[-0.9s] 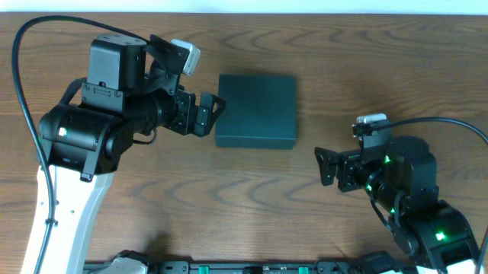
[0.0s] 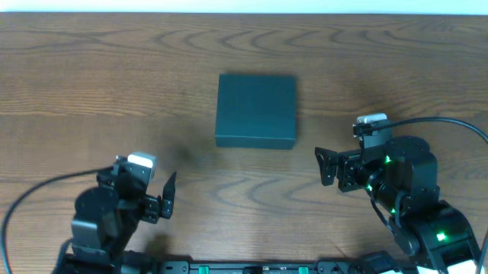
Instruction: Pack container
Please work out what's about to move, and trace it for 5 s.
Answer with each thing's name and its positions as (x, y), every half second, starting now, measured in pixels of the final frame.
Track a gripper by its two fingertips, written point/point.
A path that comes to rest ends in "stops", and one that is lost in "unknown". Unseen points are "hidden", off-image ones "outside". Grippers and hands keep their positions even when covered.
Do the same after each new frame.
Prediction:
robot's left gripper: (133, 162)/(175, 175) (144, 181)/(180, 184) (146, 184)/(182, 186) stops
robot's right gripper: (316, 149)/(357, 142) (316, 149)/(357, 142) (316, 149)/(357, 142) (316, 149)/(357, 142) (316, 150)/(357, 142) (359, 153)/(407, 154) (352, 178)/(393, 182) (348, 180)/(386, 188) stops

